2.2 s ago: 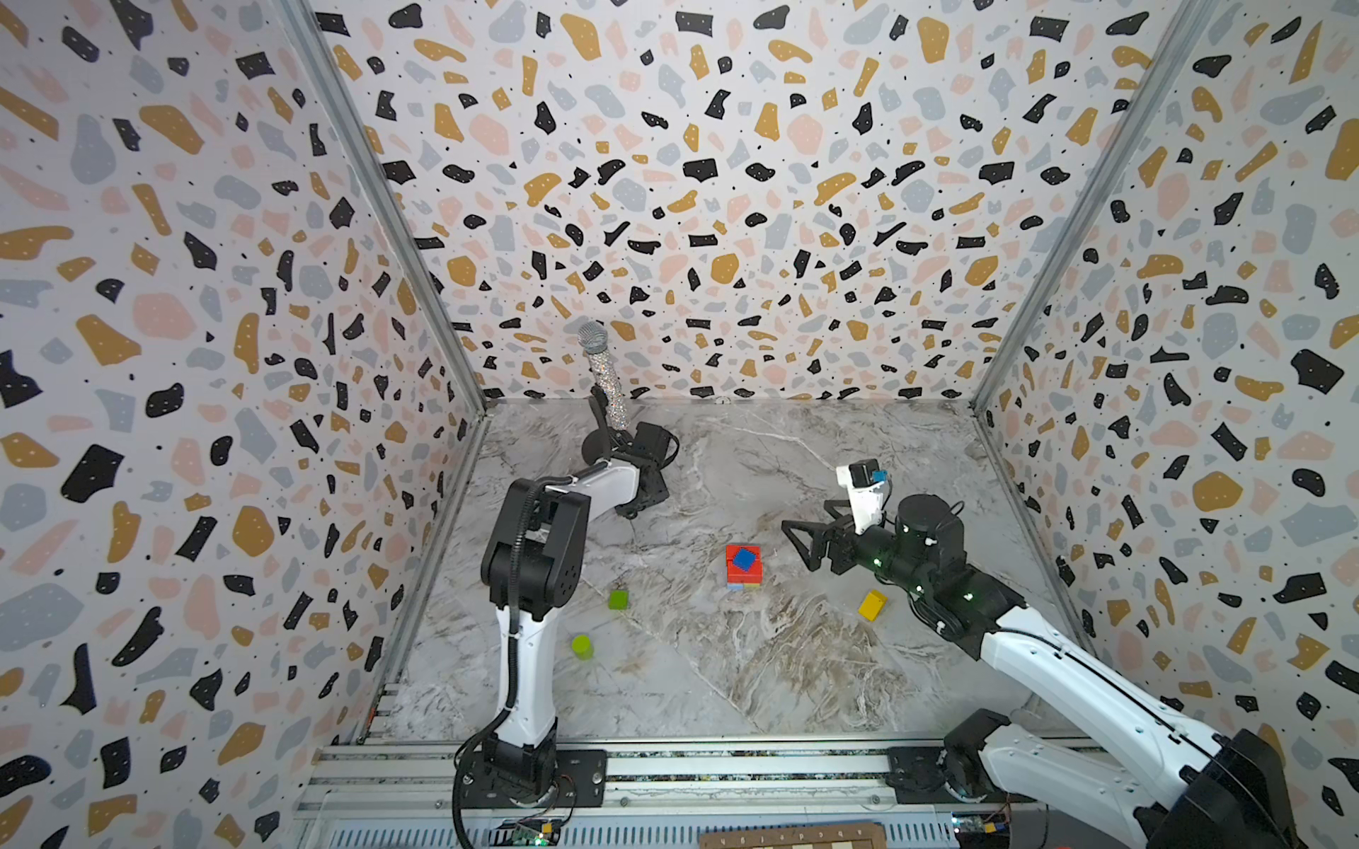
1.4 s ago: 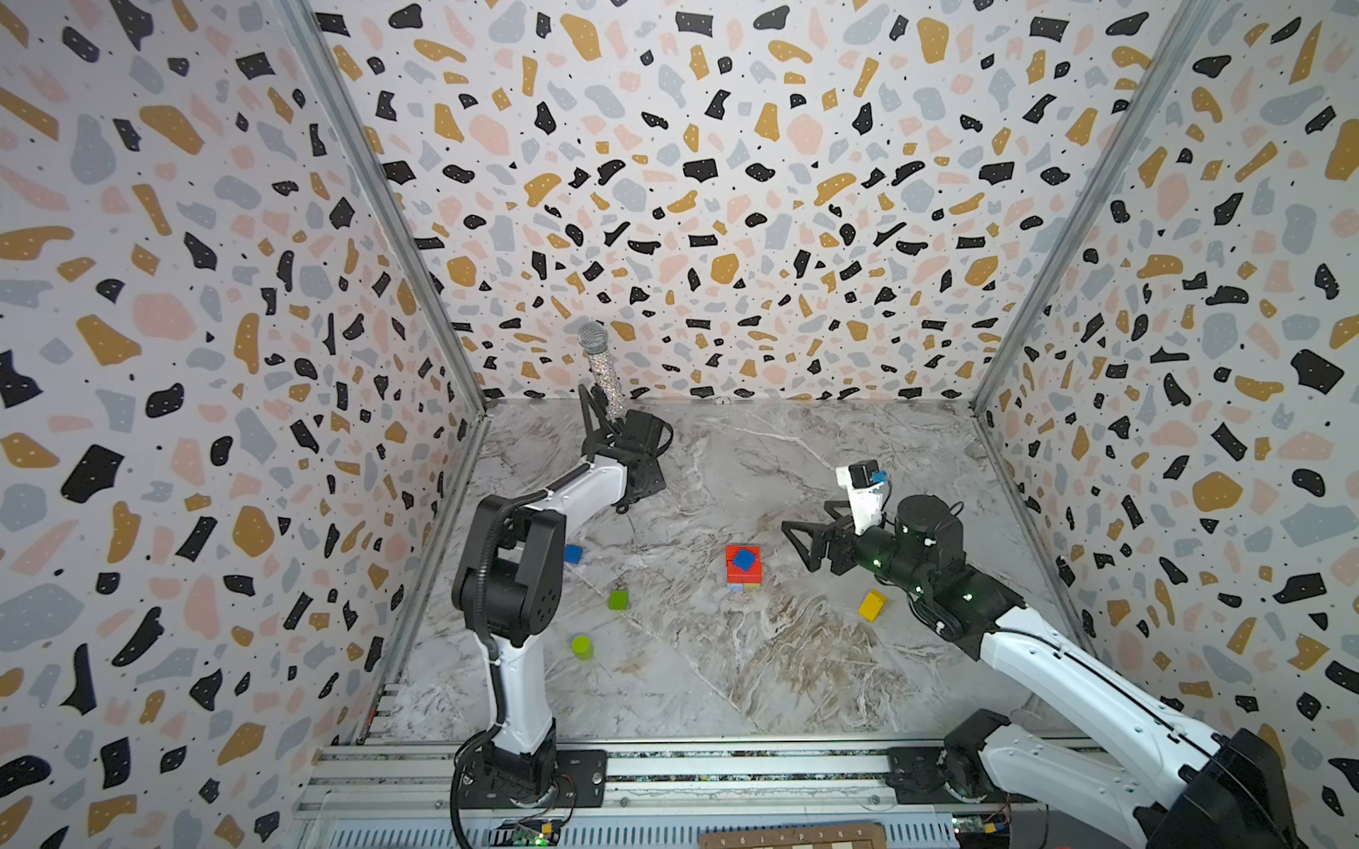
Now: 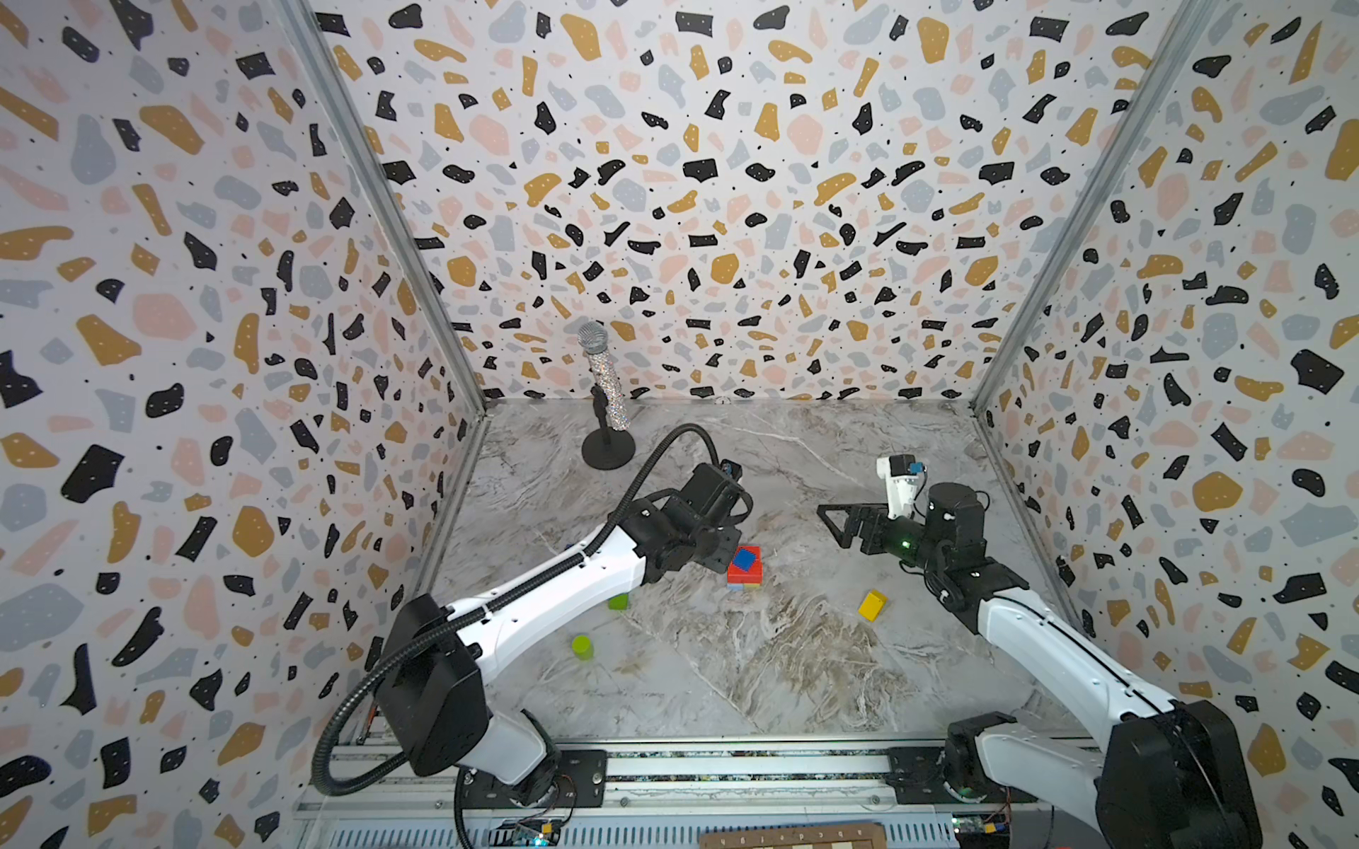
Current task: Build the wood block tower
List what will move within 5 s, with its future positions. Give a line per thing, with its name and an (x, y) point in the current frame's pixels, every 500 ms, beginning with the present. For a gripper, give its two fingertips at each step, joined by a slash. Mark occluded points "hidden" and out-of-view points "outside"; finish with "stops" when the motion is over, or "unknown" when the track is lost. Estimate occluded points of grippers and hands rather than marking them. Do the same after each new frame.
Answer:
robot's left gripper: (712, 533)/(727, 539) (724, 544)/(737, 553) (733, 556)/(746, 565) (741, 555)/(754, 564) (741, 558)/(753, 567) (745, 550)/(757, 558) (744, 552)/(756, 561) (743, 552)/(756, 561) (742, 549)/(756, 558) stops

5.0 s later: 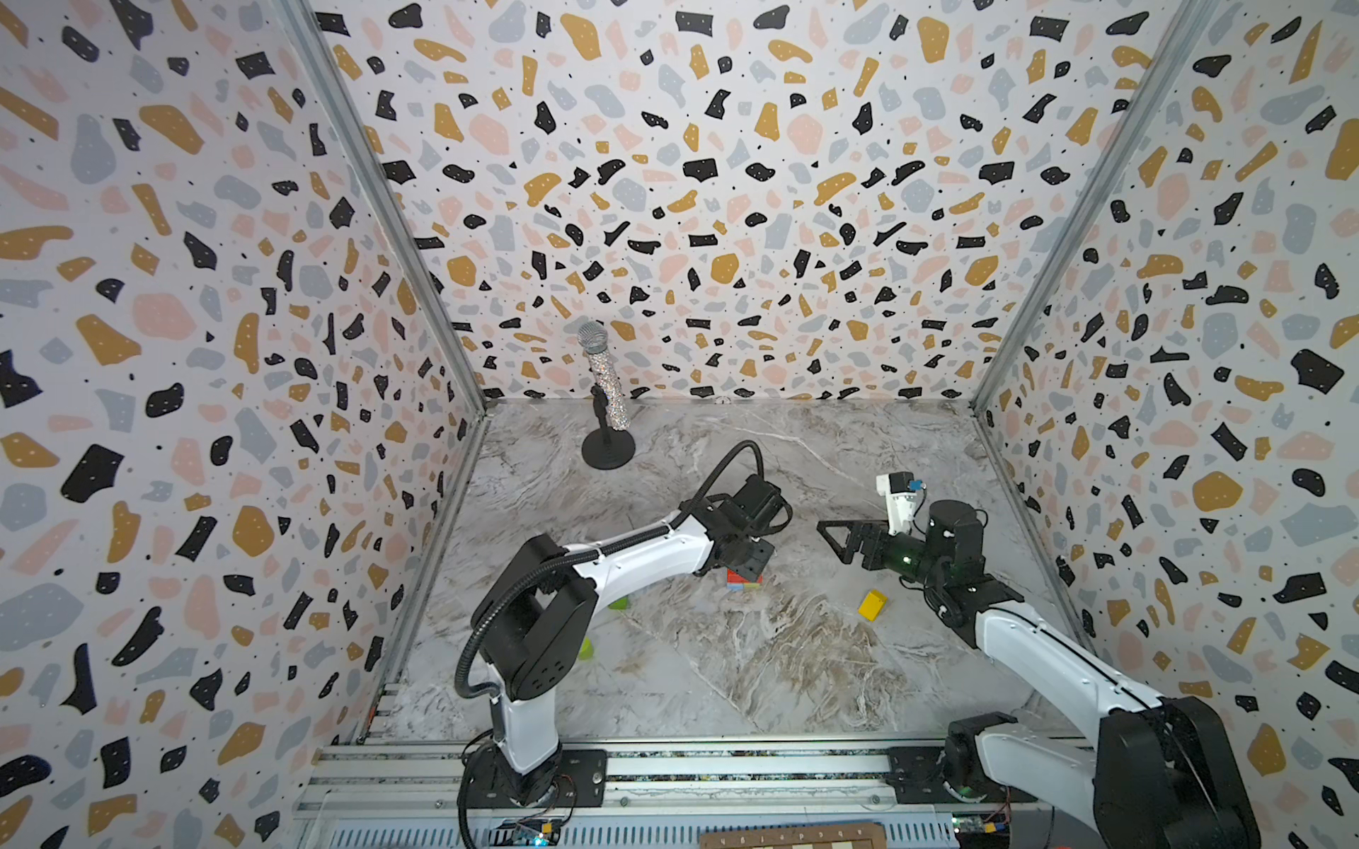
green wooden block: (618, 599) (618, 599) (618, 599) (618, 599) (618, 599) (618, 599) hidden hidden hidden (665, 565) (702, 551)
robot's left gripper: (733, 544)/(760, 561) (717, 522)/(763, 545) (612, 516)/(671, 518) (554, 532)/(614, 520) (516, 539)/(577, 517) (511, 537)/(572, 513) (514, 536)/(575, 513) (514, 537)/(575, 514) (516, 534)/(576, 512) (540, 529)/(598, 512) (566, 520)/(622, 505)
robot's right gripper: (820, 525)/(851, 525) (817, 525)/(850, 524) (757, 522)/(791, 506) (673, 567)/(701, 537) (635, 614)/(655, 575) (616, 614)/(632, 581) (611, 612)/(624, 586) (614, 612)/(623, 592) (623, 609)/(631, 594) (639, 587)/(648, 570) (706, 558)/(716, 544)

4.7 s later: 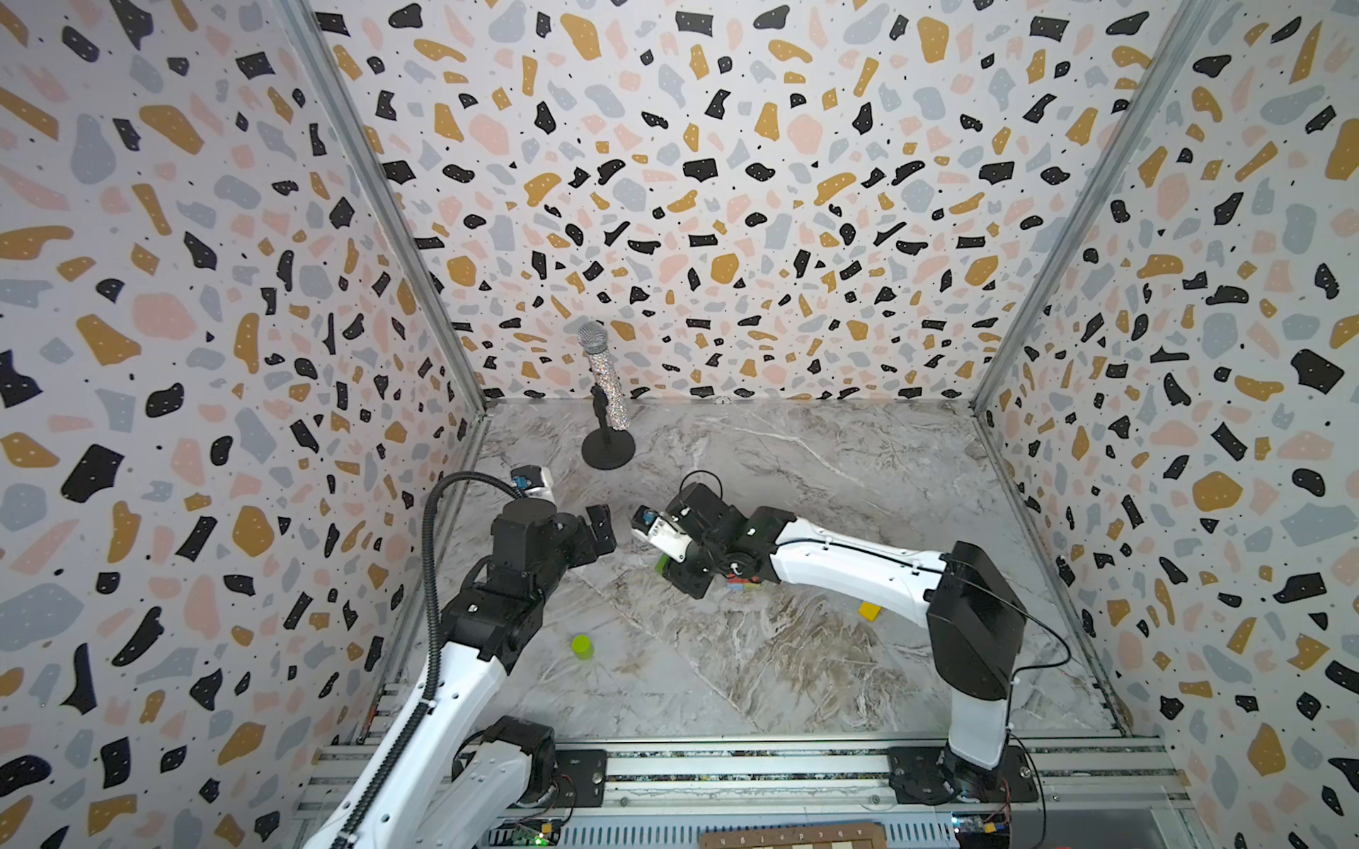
green wooden block: (665, 565) (726, 541) hidden hidden hidden hidden hidden hidden hidden (745, 554) (745, 554)
robot's left gripper: (549, 524)/(606, 508) (580, 521)/(635, 508) (588, 531)/(642, 520) (587, 532)/(642, 521) (587, 533)/(642, 522) (587, 533)/(642, 522) (586, 533)/(641, 521) (586, 533)/(641, 521) (585, 533)/(640, 521) (581, 526)/(637, 514) (559, 523)/(614, 511)
robot's right gripper: (665, 575)/(674, 559) (725, 552)/(736, 539) (741, 551)/(752, 538) (743, 560)/(754, 547) (744, 562)/(756, 549) (744, 562)/(755, 550) (744, 562)/(755, 549) (744, 560)/(756, 548) (742, 562)/(757, 546) (741, 542)/(757, 526) (773, 525)/(804, 505)

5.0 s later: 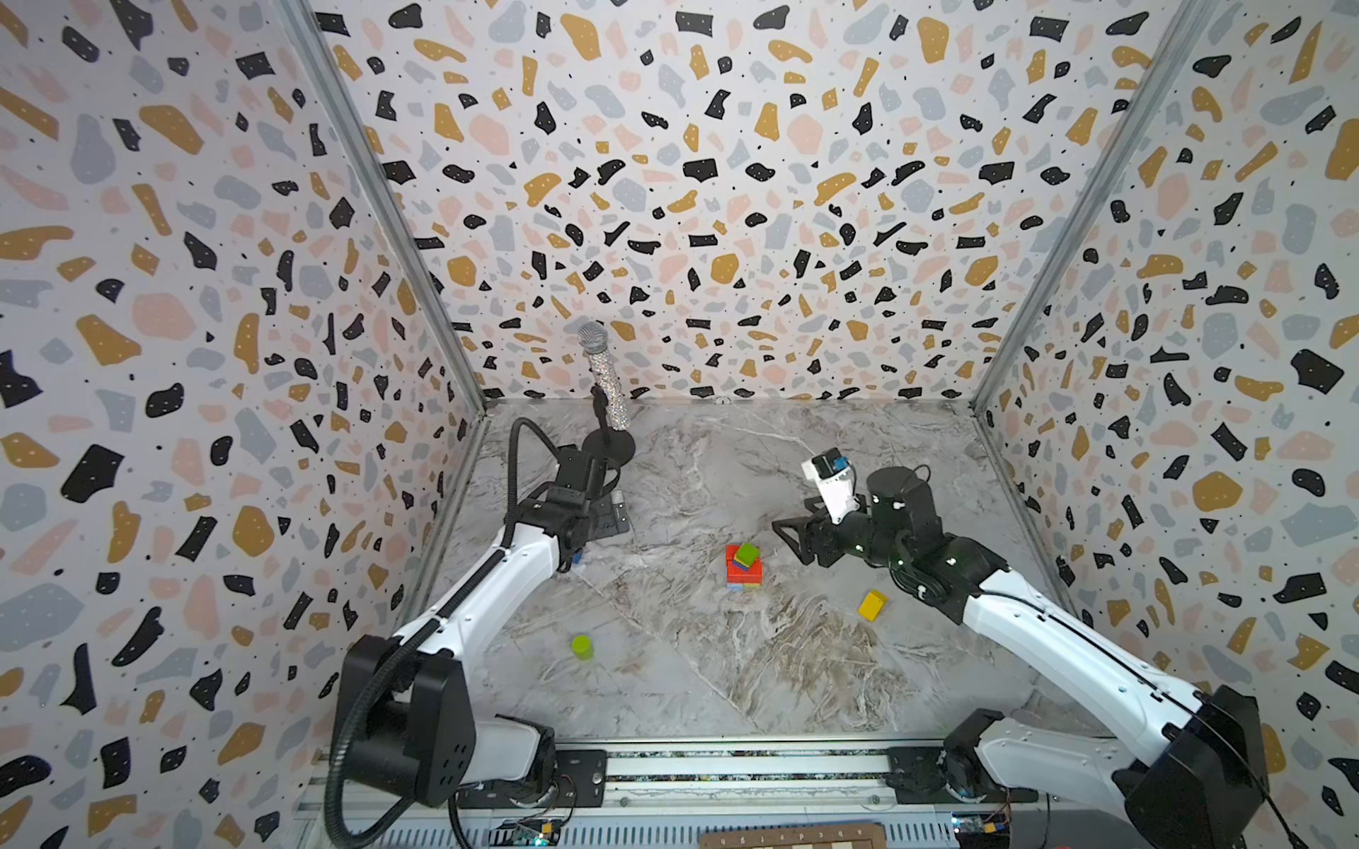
robot's left gripper: (559, 523)/(613, 511) (545, 550)/(589, 535) (550, 560)/(583, 544) (555, 562)/(582, 548) (561, 559)/(580, 549) (556, 558)/(581, 546) (550, 560)/(584, 541) (546, 563)/(582, 538) (552, 559)/(574, 543) (568, 555)/(589, 541) (578, 549)/(600, 536)
robot's right gripper: (773, 525)/(804, 505) (788, 546)/(816, 525) stops

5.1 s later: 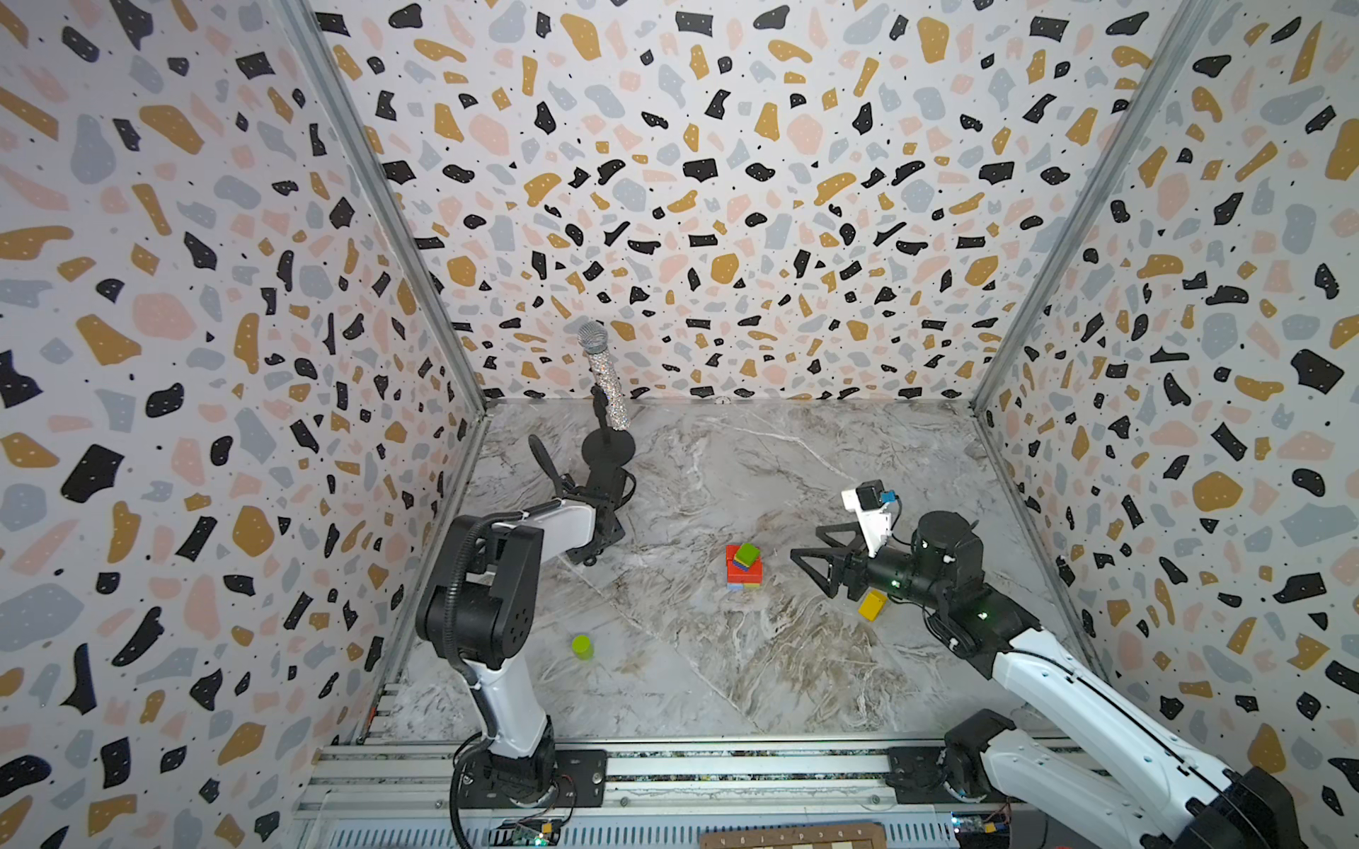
robot's left gripper: (577, 547)/(603, 534) (579, 543)/(605, 530) (583, 537)/(608, 525) (582, 547)/(601, 538) (586, 545)/(599, 540) (603, 520)/(618, 516) (658, 495)/(673, 496) (705, 507)/(719, 512) (735, 520)/(749, 527) (753, 532)/(767, 539) (752, 544)/(766, 552)
robot's right gripper: (793, 552)/(817, 532) (792, 552)/(816, 532) (793, 552)/(816, 532) (792, 552)/(816, 532) (792, 552)/(815, 533) (793, 550)/(822, 529) (811, 535)/(839, 523) (822, 530)/(850, 524) stops

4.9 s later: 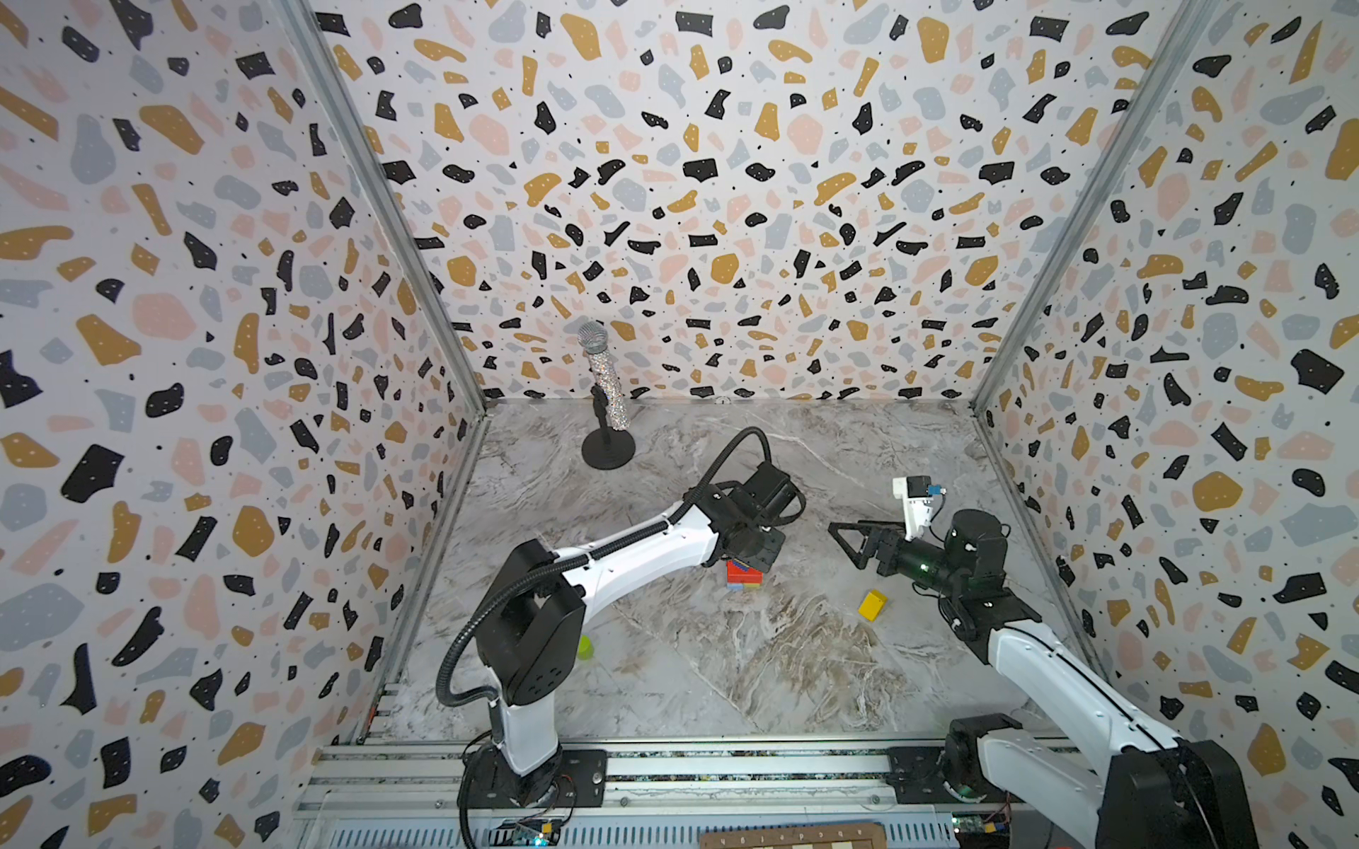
robot's left gripper: (753, 542)/(766, 549) (752, 544)/(765, 552) (750, 544)/(765, 552) (745, 541)/(766, 553) (736, 540)/(767, 557) (736, 544)/(764, 561) (737, 547)/(760, 561) (739, 548)/(759, 559) (740, 546)/(757, 555) (738, 545)/(759, 556) (721, 526)/(768, 549)

